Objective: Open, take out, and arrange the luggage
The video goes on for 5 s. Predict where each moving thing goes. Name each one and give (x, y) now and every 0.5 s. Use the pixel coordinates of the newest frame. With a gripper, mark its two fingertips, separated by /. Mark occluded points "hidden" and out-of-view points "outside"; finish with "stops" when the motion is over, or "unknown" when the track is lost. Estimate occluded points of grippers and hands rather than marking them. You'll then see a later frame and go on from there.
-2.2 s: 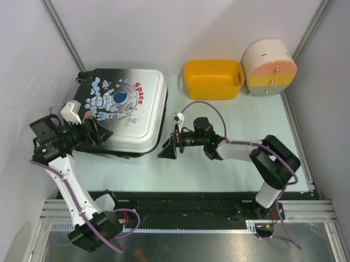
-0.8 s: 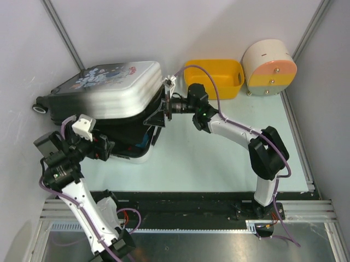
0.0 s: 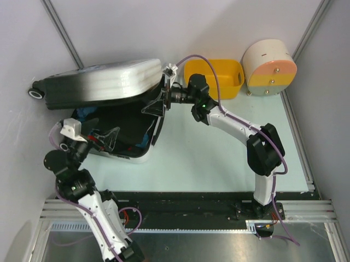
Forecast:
space-print suitcase: (105, 106) (105, 106) (105, 106) (104, 102) (104, 95) (106, 85) (108, 74) (110, 69) (111, 68) (110, 71) (109, 72)
black garment: (121, 122) (121, 122) (121, 122) (121, 122) (121, 120) (122, 117) (125, 107) (130, 101) (131, 100) (128, 103) (125, 105)
blue folded garment: (86, 111) (86, 111) (86, 111) hidden (97, 102) (99, 96) (103, 87) (105, 84) (106, 83) hidden hidden
cream and teal patterned towel: (118, 134) (118, 134) (118, 134) (118, 134) hidden hidden hidden (127, 107) (127, 107) hidden hidden
robot's left gripper: (98, 118)/(117, 125) (73, 99)/(96, 110) (83, 86)/(97, 96) (82, 76)/(82, 76) (80, 63)/(80, 63) (82, 46)/(82, 46) (89, 23)/(89, 23) (87, 25)/(87, 25) (89, 26)/(89, 26) stops
robot's right gripper: (142, 110)/(144, 98) (143, 108)/(146, 97) (144, 108)/(147, 96) (141, 138)/(147, 123) (138, 166)/(137, 146) (140, 151)/(140, 150) (145, 139)/(145, 137) (159, 126)/(159, 123) (164, 124)/(164, 108) (147, 135)/(146, 120) (144, 144)/(142, 128)

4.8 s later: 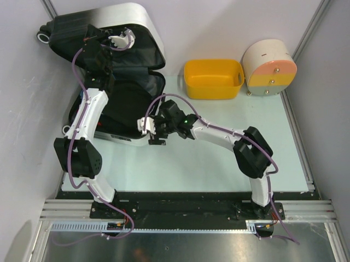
space-print suitcase: (109, 72) (109, 72) (108, 73) (109, 73) (109, 73) (110, 72) (110, 71) (110, 71) (111, 72) (111, 79) (111, 92)
robot's left gripper: (90, 26)/(90, 26) (90, 26)/(90, 26) (88, 28)/(88, 28) (81, 26)/(81, 26) (79, 8)/(87, 24) (74, 2)/(88, 18) (83, 3)/(93, 18) (84, 4)/(94, 19) outside/(90, 8) (103, 33)/(108, 52) (109, 56)/(115, 69)
robot's right gripper: (150, 144)/(148, 128) (128, 147)/(127, 134) (134, 141)/(134, 141) (156, 140)/(155, 140) (154, 140)/(154, 140) (153, 141)/(153, 141) stops

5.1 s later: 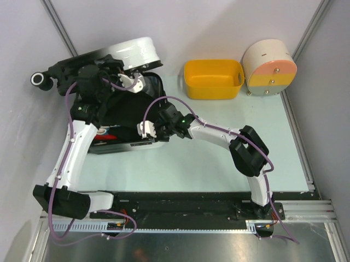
space-print suitcase: (112, 96) (111, 71) stops
yellow plastic bin: (213, 79) (213, 79) (213, 79) (213, 79) (214, 80) (214, 80) (215, 81) (209, 116) (205, 128) stops
robot's left gripper: (110, 56)/(117, 71) (80, 6)/(95, 25) (96, 42)/(112, 60) (104, 79)/(123, 93) (121, 115)/(137, 127) (125, 124)/(140, 136) (124, 125)/(139, 137) (119, 124)/(135, 135) (122, 117)/(130, 131) (130, 114)/(131, 127) (133, 116)/(132, 130)
robot's right gripper: (151, 141)/(151, 141) (152, 141)/(152, 141) (151, 141)/(151, 141) (156, 149)/(153, 130) (199, 109)/(204, 92) (202, 101)/(205, 86) (206, 99)/(206, 99) (199, 133)/(199, 133) (195, 150)/(196, 142) (189, 136)/(192, 122) (175, 130)/(178, 112)

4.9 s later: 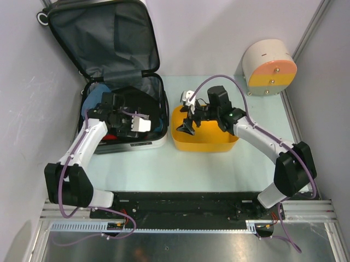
black garment: (130, 109) (131, 109) (134, 106) (134, 105) (134, 105) (133, 103) (132, 101) (134, 98) (155, 98) (192, 111) (202, 123)
robot's left gripper: (133, 116)/(132, 130) (133, 118)/(133, 119) (134, 111)/(134, 111) (134, 110)/(134, 110) (133, 109)/(133, 109) (127, 107)/(130, 116) (116, 105)/(122, 119) (119, 104)/(119, 104) (143, 93)/(143, 93) (174, 105)/(174, 105) (187, 119)/(187, 119)
robot's right gripper: (176, 129)/(180, 112) (162, 132)/(164, 113) (147, 131)/(151, 112) (143, 121)/(149, 105) (143, 115)/(151, 98) (147, 103)/(147, 103) (149, 97)/(150, 96) (152, 94)/(153, 93) (175, 74)/(176, 73) (209, 87)/(210, 86) (223, 111)/(223, 110)

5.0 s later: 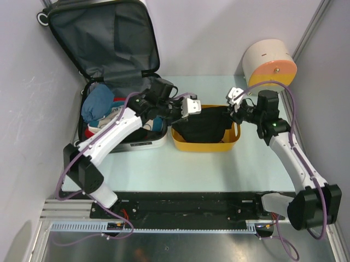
black garment: (202, 124) (203, 123) (206, 126) (208, 128) stops
blue folded garment: (97, 103) (97, 103) (97, 103) (97, 103) (97, 103) (97, 103) (97, 103) (97, 103) (98, 103) (136, 107) (186, 111)
robot's left gripper: (187, 119)/(187, 119) (190, 111)/(190, 111) (187, 125)/(188, 133) (189, 113)/(191, 130) (195, 118)/(198, 132) (191, 123)/(195, 136) (176, 89)/(184, 108) (97, 88)/(117, 96) (91, 103)/(109, 104) (105, 94)/(105, 94) (175, 102)/(175, 102)
robot's right gripper: (223, 111)/(223, 110) (223, 108)/(224, 107) (222, 133)/(223, 118) (226, 139)/(227, 119) (219, 132)/(223, 119) (218, 143)/(221, 130) (218, 122)/(226, 104) (208, 123)/(217, 105) (207, 128)/(216, 112) (210, 124)/(221, 110) (229, 118)/(243, 106)

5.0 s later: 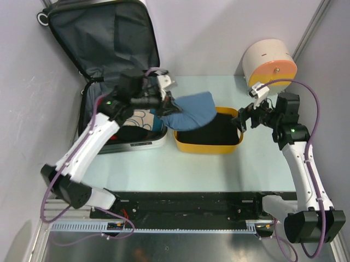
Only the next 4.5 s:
blue folded garment: (191, 111) (197, 126) (195, 128) (193, 131) stops
robot's left gripper: (181, 108)/(181, 108) (198, 124)/(198, 124) (186, 108)/(193, 117) (142, 95)/(155, 105) (128, 110)/(140, 122) (147, 110)/(150, 125) (146, 113)/(146, 113) (145, 104)/(145, 104) (147, 112)/(147, 112) (138, 105)/(143, 118)
robot's right gripper: (231, 120)/(246, 108) (231, 131)/(243, 121) (209, 127)/(215, 121) (196, 133)/(201, 126) (196, 132)/(205, 122) (200, 127)/(210, 117) (200, 125)/(209, 115) (175, 120)/(183, 104) (156, 123)/(161, 104) (153, 110)/(153, 110)

